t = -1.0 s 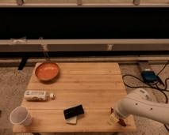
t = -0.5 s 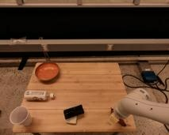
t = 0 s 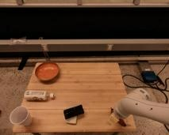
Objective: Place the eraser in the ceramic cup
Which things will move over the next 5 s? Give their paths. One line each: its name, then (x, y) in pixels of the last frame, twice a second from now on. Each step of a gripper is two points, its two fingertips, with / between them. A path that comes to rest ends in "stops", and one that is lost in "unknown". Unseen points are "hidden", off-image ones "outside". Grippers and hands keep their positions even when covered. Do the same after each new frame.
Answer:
robot's right gripper: (109, 122)/(117, 105) (109, 122)/(117, 105) (109, 122)/(117, 105) (107, 122)/(113, 103) (91, 121)/(90, 100) (80, 127)/(75, 107) (74, 127)/(67, 107) (70, 125)/(62, 106) (68, 122)/(63, 109) (66, 116)/(65, 114) (63, 115)/(62, 114)

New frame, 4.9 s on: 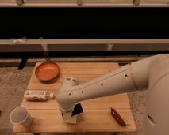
black eraser: (72, 111) (64, 117) (60, 121) (51, 120) (40, 116) (24, 116) (6, 119) (8, 120) (10, 121) (18, 117) (20, 116)
robot's right gripper: (64, 115)/(63, 114) (55, 122)/(54, 121) (49, 129)/(48, 128) (48, 129)/(48, 128) (36, 123)/(35, 122) (10, 124)/(9, 123) outside outside outside outside (14, 130)/outside

